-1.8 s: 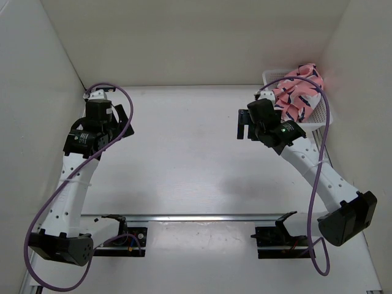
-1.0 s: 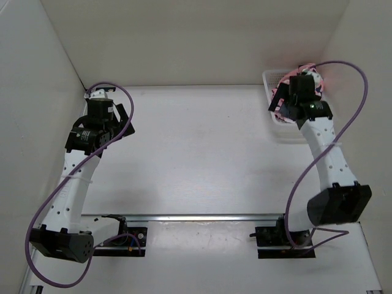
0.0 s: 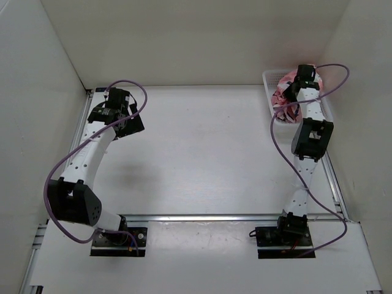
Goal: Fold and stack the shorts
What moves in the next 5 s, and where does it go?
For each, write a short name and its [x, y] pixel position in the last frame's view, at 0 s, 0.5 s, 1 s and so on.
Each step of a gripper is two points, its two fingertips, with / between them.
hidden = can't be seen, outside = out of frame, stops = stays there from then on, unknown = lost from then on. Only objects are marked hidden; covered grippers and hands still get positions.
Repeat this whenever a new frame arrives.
pink shark-print shorts: [296, 96] [287, 64] [206, 146] [196, 154] [194, 153] [196, 148] [201, 141] [207, 136] [207, 138] [206, 136] [210, 106]
robot's left gripper: [118, 137]/[138, 130] [113, 138]/[133, 129] [97, 124]/[116, 111] [125, 157]/[141, 148] [144, 151]/[156, 145] [154, 145]/[154, 145] [150, 96]/[150, 96] [154, 145]/[156, 144] [162, 133]/[179, 127] [172, 140]/[172, 140] [160, 107]/[160, 107]
robot's right gripper: [286, 98]/[286, 98] [294, 33]/[294, 33] [193, 92]/[211, 93] [215, 145]/[236, 145] [170, 205]/[185, 190] [190, 189]/[190, 189] [230, 100]/[230, 100] [237, 164]/[257, 157] [233, 166]/[251, 173] [229, 180]/[242, 187] [240, 99]/[240, 99]

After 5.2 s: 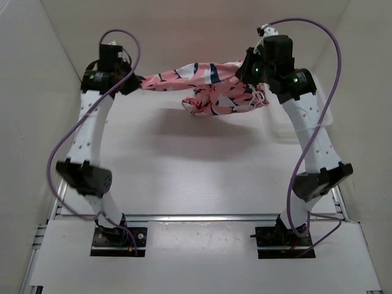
pink shark-print shorts: [212, 88] [200, 136] [200, 137] [200, 136] [204, 105] [197, 125] [196, 127] [198, 123] [202, 135] [202, 135] [202, 130]
robot's left gripper: [141, 87]/[141, 87] [138, 165]/[153, 159] [140, 165]/[157, 155] [155, 166]/[155, 166] [153, 109]/[153, 109] [145, 153]/[145, 153] [145, 148]/[145, 148] [147, 146]/[147, 146] [150, 165]/[151, 164] [142, 171]/[159, 162] [155, 167]/[156, 166]
robot's right gripper: [238, 75]/[238, 75] [247, 158]/[262, 158] [247, 175]/[258, 186] [241, 165]/[245, 169] [253, 94]/[253, 94] [263, 156]/[272, 160] [232, 157]/[242, 164] [242, 140]/[242, 140] [256, 177]/[264, 181] [241, 167]/[254, 178] [244, 160]/[245, 161]

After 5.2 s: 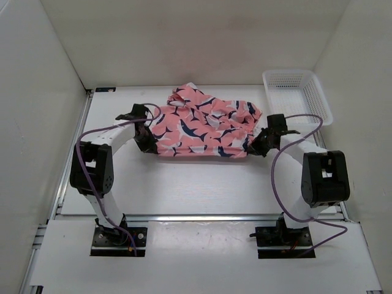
pink shark-print shorts: [203, 126] [210, 112] [198, 133] [192, 147] [195, 144] [197, 141] [207, 150] [216, 161] [217, 167] [217, 166] [198, 163]
robot's left gripper: [155, 152]/[155, 152] [142, 97]/[142, 97] [89, 97]/[89, 97] [111, 82]/[111, 82] [146, 80]/[146, 80] [143, 91]/[143, 91] [173, 137]/[173, 137] [187, 196]/[189, 196] [167, 199]/[187, 196] [185, 196]/[203, 194] [160, 174]/[160, 174]
robot's right gripper: [247, 151]/[247, 151] [258, 108]/[258, 108] [274, 103]/[274, 103] [273, 113]/[273, 113] [241, 110]/[241, 110] [233, 109]/[233, 109] [256, 125]/[256, 125] [266, 147]/[267, 148] [265, 145]/[279, 153] [264, 151]/[278, 159] [258, 152]/[274, 160]

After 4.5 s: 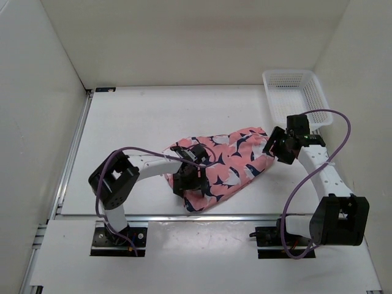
pink shark-print shorts: [218, 166] [198, 163] [185, 161] [186, 159] [195, 156] [199, 151] [196, 148] [191, 149] [188, 149] stops
robot's left gripper: [184, 196]/[203, 194] [163, 176]/[163, 176] [137, 159]/[157, 154] [133, 154]/[151, 147] [132, 151]/[150, 144] [153, 155]/[153, 155] [158, 154]/[158, 154] [160, 153]/[160, 153] [160, 152]/[160, 152] [153, 149]/[153, 149] [147, 130]/[147, 130]
robot's right gripper: [264, 151]/[278, 159] [259, 151]/[275, 159] [238, 156]/[255, 162] [235, 159]/[244, 161] [250, 157]/[250, 157] [249, 129]/[249, 129] [216, 131]/[216, 131] [188, 136]/[188, 136] [162, 142]/[173, 140] [189, 130]/[189, 130] [182, 141]/[182, 141]

